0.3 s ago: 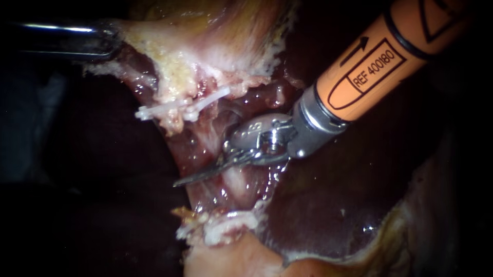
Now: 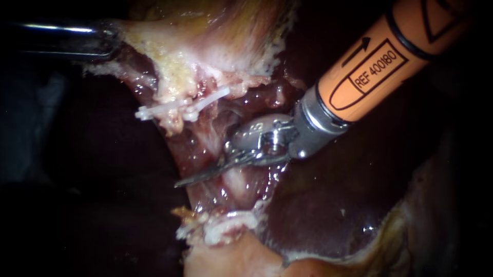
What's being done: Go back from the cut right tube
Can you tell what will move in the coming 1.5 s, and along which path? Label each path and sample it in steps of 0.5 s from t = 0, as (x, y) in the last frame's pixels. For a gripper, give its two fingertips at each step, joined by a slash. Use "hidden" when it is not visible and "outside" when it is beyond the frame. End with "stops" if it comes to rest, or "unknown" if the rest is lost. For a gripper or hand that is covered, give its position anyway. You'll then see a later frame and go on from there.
left gripper: (123, 30)/(120, 51) (123, 30)/(120, 51) (123, 30)/(120, 51) (136, 36)/(132, 56)
right gripper: (176, 185)/(174, 187) (199, 176)/(206, 205) (289, 143)/(291, 187) (315, 134)/(315, 179)

